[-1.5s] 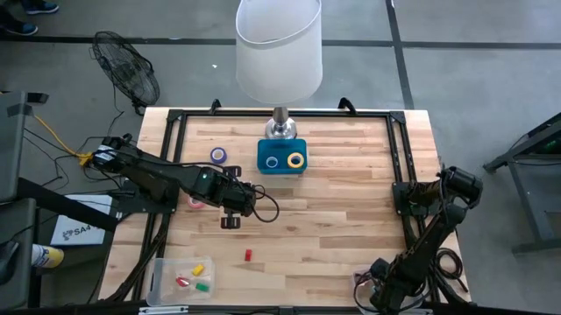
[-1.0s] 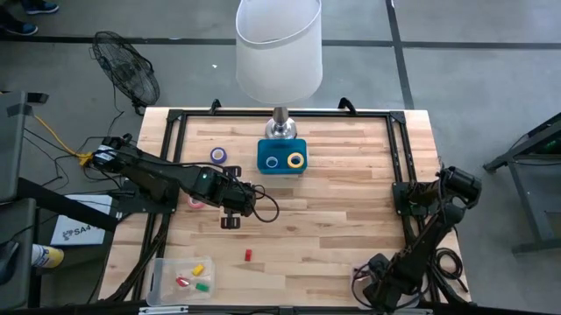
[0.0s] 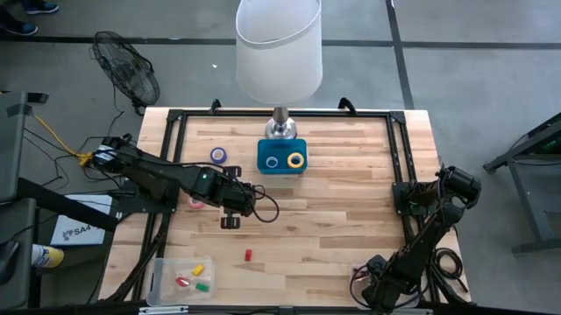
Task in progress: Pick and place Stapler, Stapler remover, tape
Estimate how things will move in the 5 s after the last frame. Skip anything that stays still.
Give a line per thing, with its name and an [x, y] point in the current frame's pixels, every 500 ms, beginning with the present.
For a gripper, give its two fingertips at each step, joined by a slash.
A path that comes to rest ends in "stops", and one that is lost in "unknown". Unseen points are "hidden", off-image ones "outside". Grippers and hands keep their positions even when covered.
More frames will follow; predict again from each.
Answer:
red mini stapler: hidden hidden hidden hidden hidden hidden [338, 236] [325, 223] [316, 212] [309, 206] [300, 200]
robot's left gripper: [243, 195]/[243, 202] [243, 195]/[243, 202] [243, 195]/[243, 202] [244, 196]/[243, 203] [245, 197]/[244, 204] [249, 201]/[248, 208] [254, 202]/[254, 209] [254, 202]/[254, 209] [262, 201]/[262, 208] [271, 196]/[270, 212] [287, 197]/[286, 214]
robot's right gripper: [388, 296]/[392, 293] [389, 296]/[391, 294] [391, 295]/[393, 293] [385, 290]/[388, 288] [377, 278]/[379, 277] [363, 266]/[365, 265] [347, 248]/[349, 246] [326, 228]/[327, 226] [316, 216]/[317, 214] [308, 208]/[309, 205] [300, 203]/[300, 200]

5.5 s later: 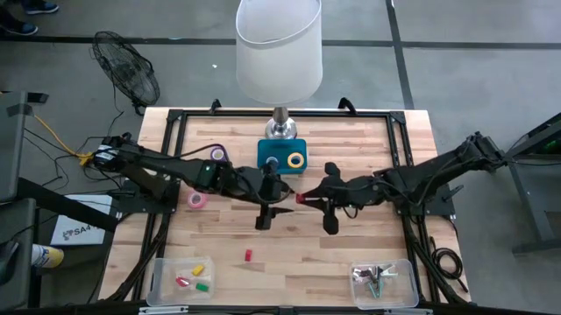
robot's left gripper: [295, 192]/[293, 209] [299, 189]/[297, 206] [300, 189]/[298, 206] [299, 193]/[299, 201] [299, 195]/[299, 200] [293, 196]/[293, 201] [250, 218]/[248, 222] [216, 242]/[215, 246] [189, 263]/[189, 268] [184, 265]/[186, 269] [193, 274]/[196, 278]
robot's right gripper: [300, 201]/[301, 197] [299, 198]/[299, 195] [299, 198]/[299, 195] [299, 199]/[299, 195] [299, 200]/[299, 195] [301, 203]/[302, 192] [307, 202]/[308, 190] [311, 198]/[313, 188] [311, 198]/[314, 188] [312, 197]/[315, 186] [315, 197]/[318, 186]

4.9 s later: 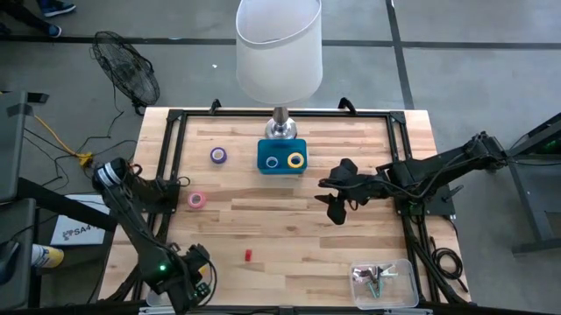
robot's left gripper: [191, 273]/[194, 277] [195, 274]/[197, 278] [197, 268]/[204, 279] [216, 254]/[225, 263] [235, 243]/[245, 250] [243, 248]/[253, 255] [242, 251]/[252, 258] [244, 249]/[253, 255] [248, 252]/[251, 255] [242, 251]/[245, 254] [207, 263]/[210, 267]
robot's right gripper: [315, 197]/[318, 186] [316, 199]/[319, 188] [316, 199]/[319, 188] [320, 197]/[323, 187] [323, 196]/[328, 187] [324, 197]/[328, 187] stops

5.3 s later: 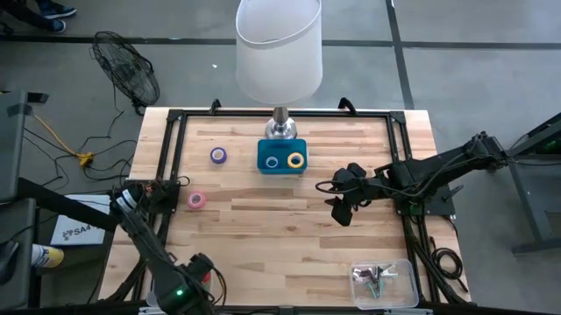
robot's left gripper: [185, 277]/[189, 281] [188, 279]/[191, 283] [187, 280]/[190, 283] [187, 277]/[193, 284] [193, 252]/[202, 262] [213, 203]/[220, 214] [235, 175]/[240, 187] [257, 146]/[260, 158] [257, 137]/[262, 148] [254, 134]/[259, 145] [240, 136]/[246, 145]
robot's right gripper: [325, 201]/[329, 192] [325, 202]/[329, 192] [325, 202]/[329, 192] [327, 204]/[330, 194] [330, 201]/[331, 190] [359, 173]/[363, 163] [353, 176]/[354, 168] [358, 173]/[356, 165] [355, 175]/[353, 168] stops

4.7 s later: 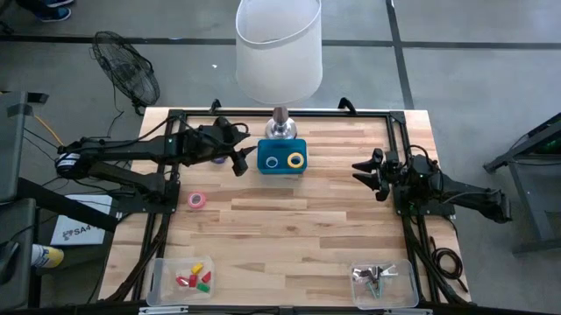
robot's left gripper: [250, 133]/[256, 144] [229, 137]/[235, 146] [204, 147]/[210, 155] [191, 158]/[198, 166] [192, 164]/[199, 172] [190, 182]/[195, 191] [192, 184]/[195, 192] [194, 184]/[198, 190] [196, 188]/[204, 196] [196, 198]/[204, 206] [198, 200]/[206, 209]

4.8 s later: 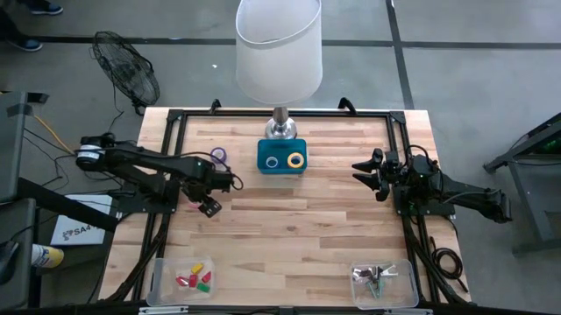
pink tape roll: [197, 200] [198, 199] [198, 199] hidden hidden [272, 151] hidden hidden hidden hidden hidden
robot's left gripper: [196, 200]/[204, 209] [199, 202]/[206, 209] [203, 201]/[205, 205] [217, 195]/[217, 197] [249, 167]/[248, 170] [266, 154]/[264, 156] [268, 159]/[266, 161] [266, 161]/[265, 162] [267, 163]/[265, 164] [267, 162]/[265, 164] [265, 153]/[260, 157]

